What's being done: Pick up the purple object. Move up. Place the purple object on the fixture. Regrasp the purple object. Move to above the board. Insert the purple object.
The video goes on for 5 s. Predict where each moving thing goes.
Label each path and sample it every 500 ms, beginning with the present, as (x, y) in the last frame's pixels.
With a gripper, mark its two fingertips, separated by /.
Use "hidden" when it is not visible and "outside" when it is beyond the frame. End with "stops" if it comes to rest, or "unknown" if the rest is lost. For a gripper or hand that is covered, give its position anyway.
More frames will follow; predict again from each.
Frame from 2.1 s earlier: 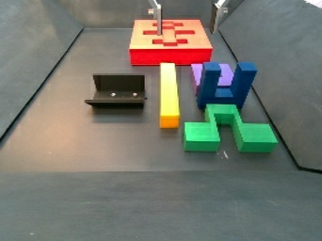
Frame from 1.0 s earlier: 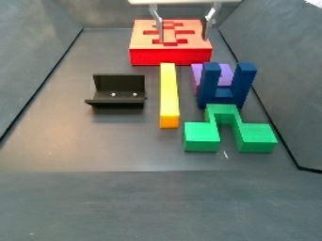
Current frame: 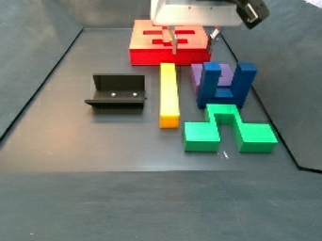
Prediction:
purple U-shaped block: (213, 80) (213, 80) (213, 80) (213, 80) (213, 80) (214, 79) (214, 79) (216, 78) (216, 78) (217, 75) (218, 70)
gripper: (174, 52)/(206, 52) (176, 59)/(207, 58) (180, 61)/(210, 60) (181, 65)/(211, 63) (182, 69)/(212, 67) (184, 73)/(213, 70) (184, 72)/(213, 70) (191, 71)/(205, 71) (190, 70)/(204, 70) (190, 70)/(204, 70) (192, 59)/(205, 59)

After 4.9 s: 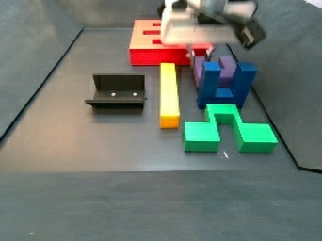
purple U-shaped block: (217, 72) (221, 59) (205, 44) (185, 36) (165, 29) (144, 24) (133, 36) (121, 52) (116, 67) (111, 74) (113, 78)
gripper: (191, 65)/(204, 65) (192, 52)/(207, 52) (177, 36)/(192, 36) (156, 20)/(172, 21) (140, 15)/(156, 15) (118, 3)/(135, 5) (100, 9)/(120, 11) (93, 35)/(111, 36) (90, 49)/(108, 50) (85, 55)/(102, 57) (90, 58)/(106, 60)

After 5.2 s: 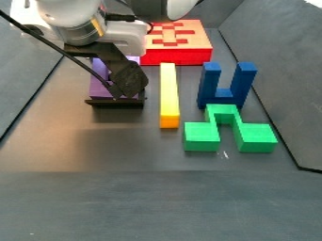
gripper: (92, 61)/(108, 62) (82, 60)/(118, 63) (77, 52)/(114, 54) (67, 32)/(109, 34) (59, 29)/(102, 33) (62, 26)/(103, 29) (71, 25)/(110, 26) (80, 44)/(117, 44) (88, 53)/(125, 50) (80, 55)/(118, 53) (78, 65)/(114, 65)

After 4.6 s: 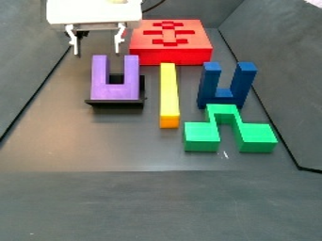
purple U-shaped block: (115, 79) (115, 79) (115, 79) (112, 78) (109, 77) (107, 77) (101, 58) hidden hidden hidden hidden
gripper: (79, 55)/(116, 53) (79, 69)/(114, 68) (77, 75)/(113, 74) (87, 76)/(104, 75) (85, 75)/(101, 75) (82, 75)/(99, 75) (81, 69)/(98, 69) outside outside outside outside

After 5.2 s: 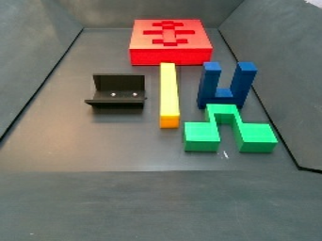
purple U-shaped block: hidden hidden hidden hidden (166, 1) (170, 4) (169, 5) (169, 8) (168, 8) stops
gripper: outside outside outside outside outside outside outside (152, 2)/(163, 3) (151, 1)/(163, 2) (151, 4)/(162, 4) (152, 6)/(163, 7)

